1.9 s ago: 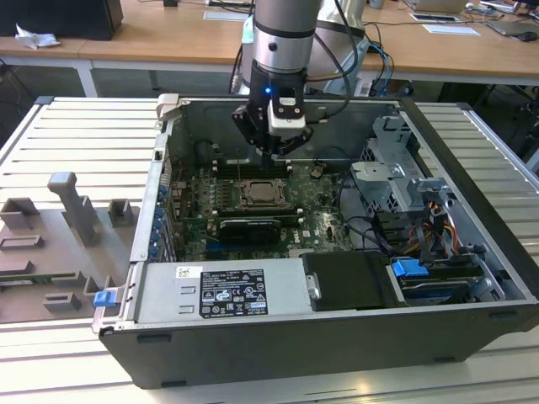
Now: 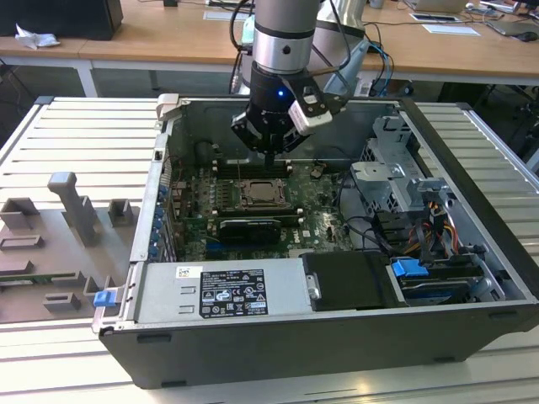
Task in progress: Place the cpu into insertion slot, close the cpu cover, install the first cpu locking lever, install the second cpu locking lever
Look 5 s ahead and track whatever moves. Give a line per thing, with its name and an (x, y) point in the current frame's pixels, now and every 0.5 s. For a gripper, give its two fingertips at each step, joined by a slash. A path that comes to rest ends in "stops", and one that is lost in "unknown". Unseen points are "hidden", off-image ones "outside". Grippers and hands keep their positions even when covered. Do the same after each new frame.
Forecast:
gripper: (268, 171)/(268, 171) (268, 171)/(268, 171) (269, 171)/(268, 171) (269, 171)/(269, 171) (268, 172)/(268, 172) (264, 172)/(264, 172) (260, 172)/(259, 172) (255, 172)/(255, 172) (247, 173)/(246, 173) (239, 173)/(239, 173) (238, 173)/(238, 173)

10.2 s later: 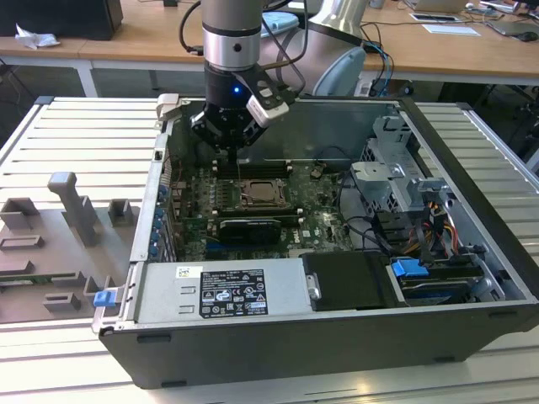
metal CPU locking lever: (239, 171) (239, 171) (239, 171) (239, 171) (239, 171) (244, 172) (251, 172) (257, 173) stops
gripper: (232, 166)/(231, 166) (232, 166)/(231, 166) (232, 165)/(231, 165) (233, 163)/(233, 163) (233, 161)/(232, 161) (233, 160)/(233, 160) (237, 159)/(237, 159) (243, 159)/(243, 159) (246, 159)/(246, 159) (249, 159)/(248, 159) (258, 162)/(258, 162)

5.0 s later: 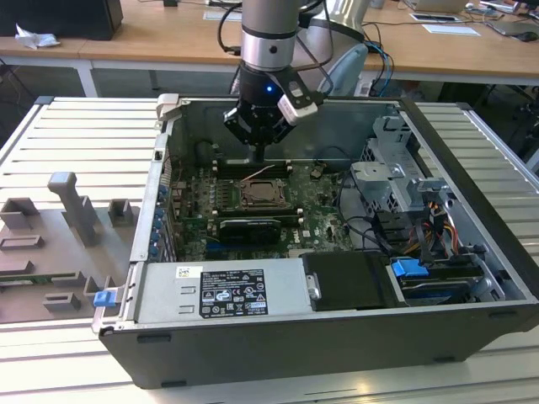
gripper: (258, 162)/(258, 162) (259, 162)/(258, 162) (258, 164)/(258, 164) (259, 167)/(259, 167) (261, 168)/(260, 168) (263, 168)/(263, 169) (266, 170)/(265, 170) (268, 172)/(267, 172) (269, 172)/(268, 172) stops

